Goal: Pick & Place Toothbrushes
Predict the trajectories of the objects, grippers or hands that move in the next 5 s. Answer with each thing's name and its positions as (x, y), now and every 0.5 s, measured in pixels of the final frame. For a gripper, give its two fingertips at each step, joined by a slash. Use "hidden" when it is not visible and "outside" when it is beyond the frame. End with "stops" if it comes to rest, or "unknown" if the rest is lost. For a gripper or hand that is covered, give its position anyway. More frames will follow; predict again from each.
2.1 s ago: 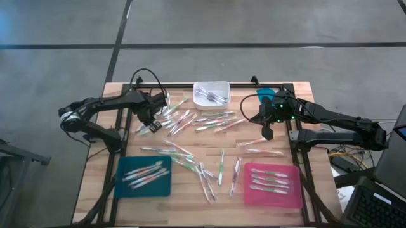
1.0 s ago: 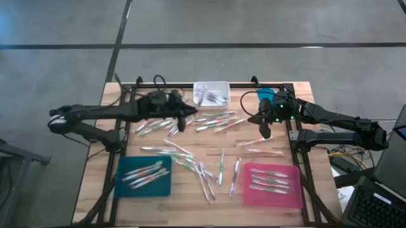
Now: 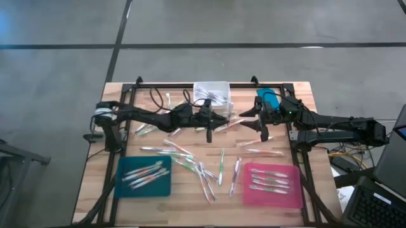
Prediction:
purple toothbrush: (230, 115) (238, 115) (243, 116) (243, 115) (242, 115) (242, 109) (225, 99) (214, 90) (210, 87) (210, 89) (211, 91)
robot's left gripper: (229, 120)/(229, 121) (241, 120)/(241, 121) (242, 120)/(242, 121) (241, 119)/(242, 125) (219, 115)/(221, 123) (202, 116)/(204, 122) (196, 117)/(197, 123) (197, 121)/(197, 127) stops
robot's right gripper: (240, 122)/(239, 116) (240, 121)/(239, 114) (239, 118)/(239, 117) (239, 119)/(239, 118) (239, 120)/(239, 119) (239, 113)/(239, 113) (224, 105)/(224, 104) (215, 93)/(216, 93) (214, 93)/(214, 92) (215, 95)/(215, 95) (215, 98)/(215, 97)

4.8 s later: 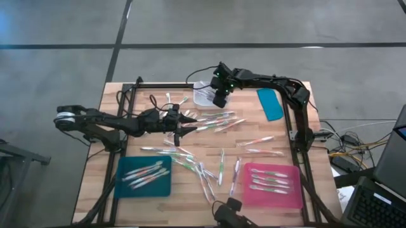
robot's right gripper: (215, 96)/(215, 96) (215, 99)/(216, 96) (213, 95)/(216, 90) (215, 89)/(217, 85) (221, 100)/(222, 96) (223, 127)/(223, 125) (223, 145)/(225, 141) (228, 152)/(233, 149) (222, 159)/(228, 156) (220, 161)/(225, 159) (219, 157)/(225, 155)

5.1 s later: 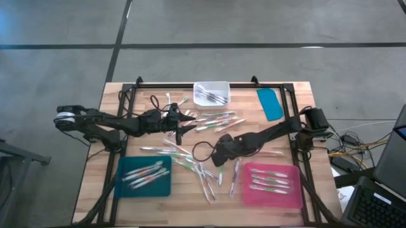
green toothbrush: (221, 167) (221, 165) (224, 157) (227, 149) (243, 148) (257, 153) (269, 157) (279, 159) (287, 162) (282, 169) (275, 182)
robot's right gripper: (219, 157)/(224, 155) (219, 149)/(222, 148) (219, 145)/(219, 144) (217, 137)/(217, 136) (228, 135)/(229, 134) (238, 141)/(238, 141) (248, 145)/(248, 144) (263, 145)/(263, 144) (265, 152)/(265, 151) (260, 161)/(260, 160) (257, 177)/(256, 176)

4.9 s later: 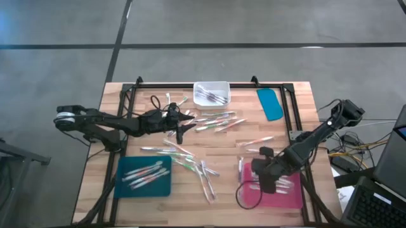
green toothbrush: (276, 179) (273, 194) (270, 198) stops
robot's right gripper: (256, 174)/(256, 173) (256, 195)/(255, 194) (254, 199)/(253, 197) (255, 200)/(254, 195) (259, 192)/(259, 187) (254, 177)/(254, 175) (256, 165)/(256, 162) (257, 147)/(258, 142) (258, 143)/(259, 136) stops

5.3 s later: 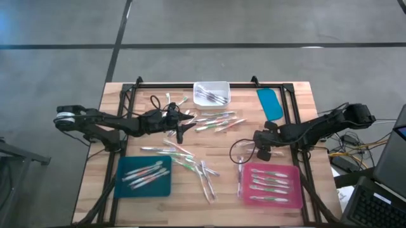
orange toothbrush: (256, 141) (254, 144) (246, 145) (228, 136) (220, 125) (219, 123) (219, 125) (219, 126) (218, 126) (205, 126) (166, 132)
robot's left gripper: (194, 117)/(196, 123) (194, 117)/(196, 123) (194, 117)/(196, 123) (194, 117)/(196, 123) (195, 116)/(197, 122) (197, 115)/(198, 122) (209, 122)/(209, 130) (221, 122)/(221, 130) (225, 127)/(225, 129) (213, 126)/(213, 128) (174, 131)/(174, 132)
robot's right gripper: (258, 144)/(259, 139) (258, 144)/(258, 143) (249, 147)/(249, 146) (230, 137)/(230, 137) (224, 126)/(224, 126) (222, 124)/(222, 124) (223, 128)/(223, 127) (223, 129)/(223, 128) (223, 129)/(223, 128) (227, 128)/(226, 121) (238, 101)/(242, 92)

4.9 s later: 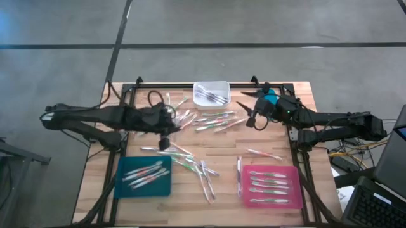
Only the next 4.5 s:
orange toothbrush: (170, 129) (149, 148) (141, 159) (142, 167) (143, 174) (144, 176) (144, 177) stops
robot's left gripper: (180, 128)/(180, 129) (153, 143)/(153, 144) (148, 153)/(149, 154) (147, 162)/(147, 163) (148, 169)/(148, 170) (149, 173)/(149, 174) (149, 174)/(149, 176) (150, 172)/(149, 177) (150, 173)/(150, 178) (169, 160)/(168, 164)

